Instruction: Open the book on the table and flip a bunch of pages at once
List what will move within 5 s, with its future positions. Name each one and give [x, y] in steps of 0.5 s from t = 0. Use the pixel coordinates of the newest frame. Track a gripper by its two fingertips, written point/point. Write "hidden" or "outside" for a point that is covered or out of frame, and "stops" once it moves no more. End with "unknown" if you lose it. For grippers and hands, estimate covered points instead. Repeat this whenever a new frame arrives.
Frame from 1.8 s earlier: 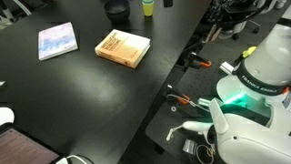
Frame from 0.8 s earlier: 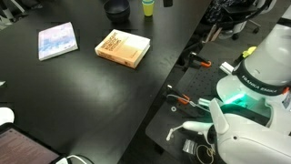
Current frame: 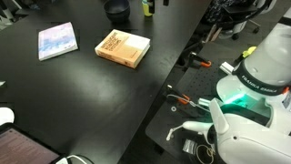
thick orange and white book: [123, 48] [123, 48] [123, 48] [123, 48] [123, 48] [123, 48] [123, 48] [123, 48] [122, 46] [122, 44] [121, 42]
gripper: [165, 5]/[153, 13] [156, 17]/[145, 22] [148, 25]/[138, 29] [146, 32]/[137, 35] [143, 37]/[134, 39] [140, 37]/[131, 40] [139, 37]/[129, 39] [139, 36]/[129, 38] [137, 32]/[127, 34] [135, 28]/[123, 30] [128, 28]/[116, 30]

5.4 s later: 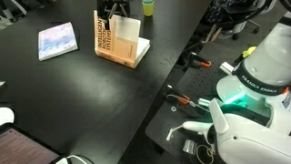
thick orange and white book: [120, 41] [118, 42] [116, 47] [113, 54] [113, 61] stops
gripper: [123, 27]/[109, 30] [115, 25]/[99, 30] [107, 31]/[91, 38] [102, 40]/[87, 48] [117, 36]/[102, 43] [142, 35]/[128, 38] [150, 37]/[137, 39] [152, 39]/[140, 40] [149, 40]/[138, 41] [145, 39]/[133, 40] [143, 40]/[130, 39]

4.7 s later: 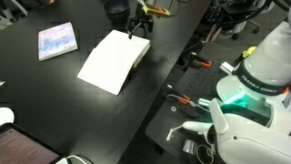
gripper: [143, 40]/[131, 39] [142, 39]/[130, 38] [140, 40]/[127, 38] [139, 43]/[126, 42] [139, 41]/[126, 42] [140, 39]/[131, 42] [138, 39]/[137, 40] [134, 36]/[133, 37] [124, 37]/[123, 38] [116, 43]/[114, 46] [112, 45]/[104, 56]

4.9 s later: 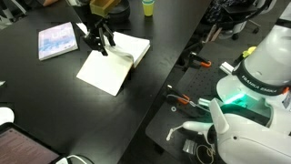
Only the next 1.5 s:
gripper: [113, 46]/[106, 55] [112, 46]/[101, 56] [104, 52]/[92, 60] [105, 58]/[92, 65]

